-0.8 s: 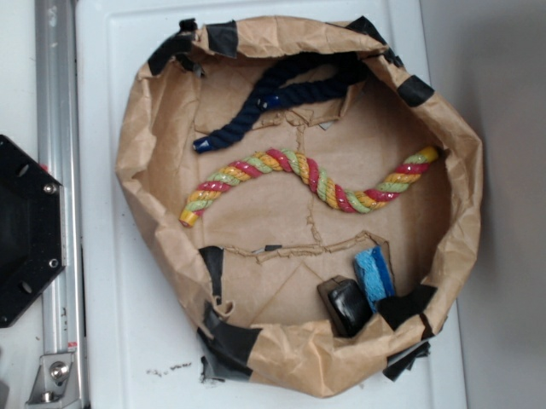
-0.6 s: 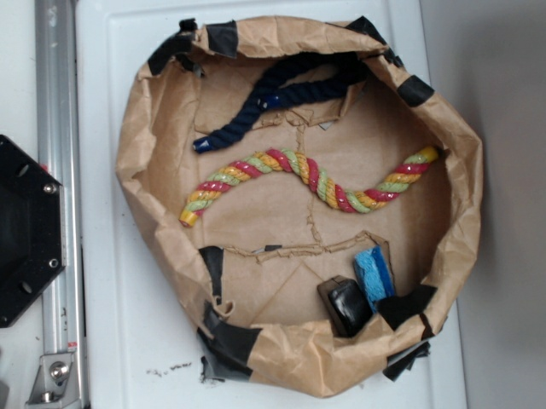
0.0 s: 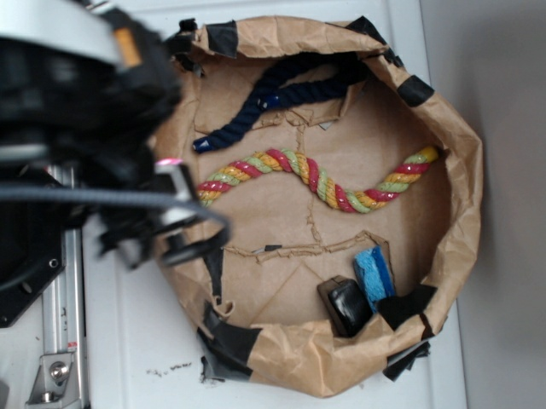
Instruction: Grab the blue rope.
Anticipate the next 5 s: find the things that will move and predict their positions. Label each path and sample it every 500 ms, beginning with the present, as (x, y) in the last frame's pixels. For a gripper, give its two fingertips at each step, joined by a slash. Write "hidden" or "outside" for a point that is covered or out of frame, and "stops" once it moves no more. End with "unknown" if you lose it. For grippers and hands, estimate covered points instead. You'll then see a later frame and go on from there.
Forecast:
black robot gripper: (135, 78)/(167, 169) (223, 90)/(247, 174) (272, 73)/(318, 155) (309, 84)/(363, 154) (314, 74)/(365, 138) (311, 59)/(360, 121) (290, 71)/(335, 138) (247, 87)/(283, 164) (258, 64)/(297, 131) (275, 50)/(314, 105) (277, 49)/(317, 102)

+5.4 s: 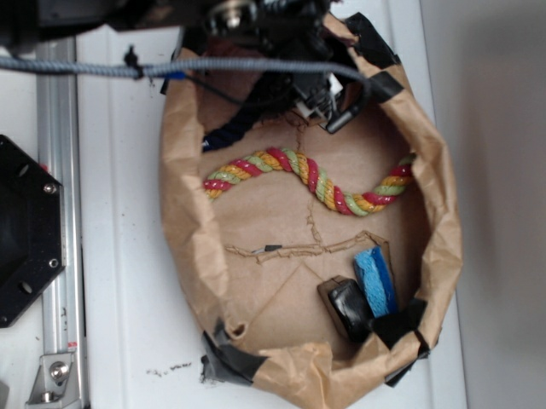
dark blue rope: (280, 96) (280, 96) (280, 96) (280, 96) (280, 96) (280, 96) (280, 96) (282, 96) (285, 97) (286, 96) (354, 117)
multicolored twisted rope: (309, 181) (309, 181) (309, 181) (309, 181) (308, 181) (307, 180) (305, 178) (300, 175) stops
black robot gripper: (277, 49)/(317, 102) (273, 63)/(315, 118) (268, 76)/(312, 134) (263, 84)/(308, 142) (258, 87)/(302, 144) (252, 90)/(295, 147) (252, 93)/(291, 143) (262, 98)/(288, 131) (275, 105)/(288, 122) (281, 103)/(293, 121) (360, 119)/(375, 141)

